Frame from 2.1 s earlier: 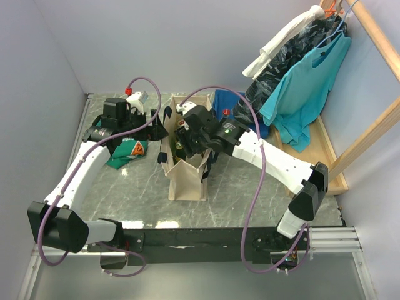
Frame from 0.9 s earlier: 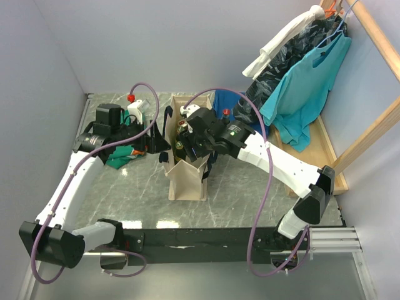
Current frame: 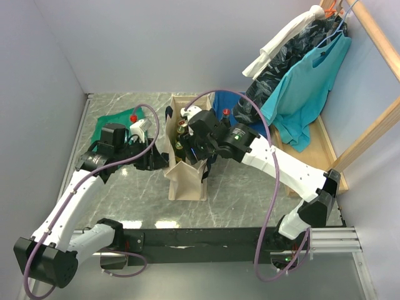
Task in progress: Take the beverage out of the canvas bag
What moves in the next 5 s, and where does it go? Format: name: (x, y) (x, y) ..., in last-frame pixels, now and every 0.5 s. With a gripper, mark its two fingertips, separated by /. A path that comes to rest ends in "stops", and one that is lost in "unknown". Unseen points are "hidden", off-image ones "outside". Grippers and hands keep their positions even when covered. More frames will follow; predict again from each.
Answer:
clear plastic water bottle: (194, 156) (194, 156) (194, 156) (194, 156) (194, 156) (194, 156) (194, 155) (194, 153) (194, 151) (194, 144) (195, 135)
robot's left gripper: (162, 164)/(169, 165) (165, 168)/(169, 169) (167, 170)/(170, 170) (168, 170)/(170, 171) (167, 170)/(170, 171) (166, 170)/(170, 170) (166, 170)/(169, 170) (164, 169)/(169, 170) (157, 165)/(172, 167) (154, 162)/(172, 164) (148, 155)/(168, 157)
robot's right gripper: (188, 157)/(202, 148) (189, 159)/(203, 151) (186, 159)/(200, 151) (185, 158)/(199, 149) (187, 156)/(198, 150) (191, 154)/(195, 151) (189, 154)/(196, 150) (188, 147)/(195, 143) (188, 145)/(195, 140) (189, 133)/(197, 128) (192, 124)/(199, 119)

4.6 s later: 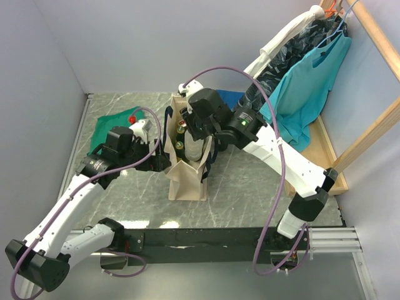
clear plastic water bottle: (194, 141) (196, 133) (204, 125) (225, 126) (245, 126) (255, 128) (247, 130) (240, 132) stops
robot's left gripper: (152, 161)/(171, 163) (147, 154)/(167, 156) (142, 148)/(162, 149) (135, 144)/(157, 141) (134, 142)/(155, 139) (134, 143)/(156, 140) (131, 144)/(153, 141) stops
robot's right gripper: (190, 129)/(197, 125) (193, 122)/(201, 117) (206, 114)/(215, 109) (236, 100)/(246, 97) (255, 104)/(266, 102) (257, 109)/(266, 109) (247, 115)/(255, 115) (241, 116)/(248, 115) (238, 115)/(246, 115) stops

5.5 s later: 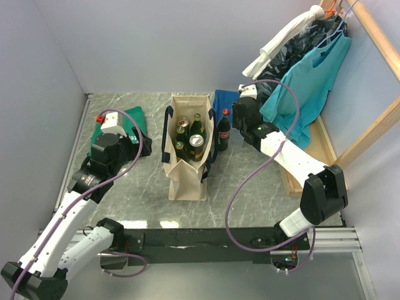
robot's left gripper: (129, 143)/(150, 139) (129, 144)/(151, 139) (131, 144)/(152, 140) (132, 144)/(153, 140) (147, 143)/(166, 144) (155, 155)/(172, 158) (155, 161)/(172, 165) (158, 166)/(172, 168) (156, 166)/(171, 167) (154, 166)/(170, 166) (154, 169)/(168, 168)
robot's right gripper: (237, 117)/(244, 117) (237, 117)/(244, 117) (235, 118)/(246, 118) (237, 117)/(249, 118) (224, 98)/(241, 96) (194, 121)/(207, 115) (181, 145)/(192, 138) (184, 156)/(195, 148) (187, 169)/(196, 160) (190, 175)/(200, 165) (192, 164)/(204, 155)

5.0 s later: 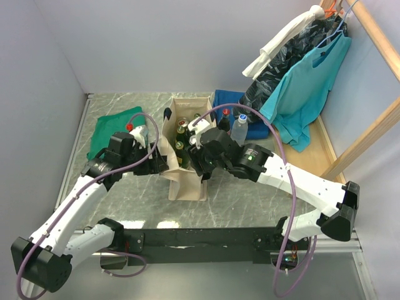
robot's right gripper: (192, 164)/(204, 155) (188, 159)/(202, 150) (180, 150)/(194, 142) (177, 142)/(190, 135) (172, 147)/(185, 140) (172, 150)/(184, 143) (174, 151)/(183, 146) (176, 150)/(183, 146) (177, 152)/(183, 148) (176, 148)/(182, 145) (176, 146)/(183, 142)

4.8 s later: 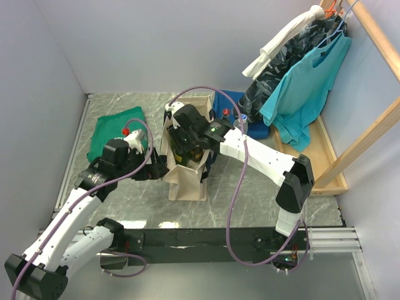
green glass bottle: (181, 154) (181, 152) (181, 151) (181, 152) (182, 151) (182, 147) (182, 143) (185, 140) (191, 133) (202, 126) (216, 120)
robot's right gripper: (176, 147)/(182, 143) (176, 143)/(183, 139) (177, 143)/(183, 139) (176, 145)/(183, 141) (178, 144)/(184, 139) (178, 141)/(185, 136) (179, 134)/(186, 129) (181, 129)/(188, 124) (186, 121)/(194, 115) (195, 114)/(203, 109) (209, 101)/(218, 96)

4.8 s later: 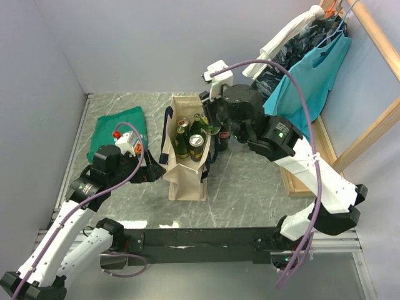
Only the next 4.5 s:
green glass bottle: (211, 121) (225, 121) (235, 130) (237, 140) (231, 147) (225, 147) (223, 148) stops
robot's right gripper: (203, 105)/(212, 100) (217, 100)/(227, 96) (233, 107)/(242, 105) (235, 122)/(243, 120) (231, 135)/(239, 134) (227, 132)/(234, 131) (223, 134)/(230, 134) (222, 136)/(229, 135) stops

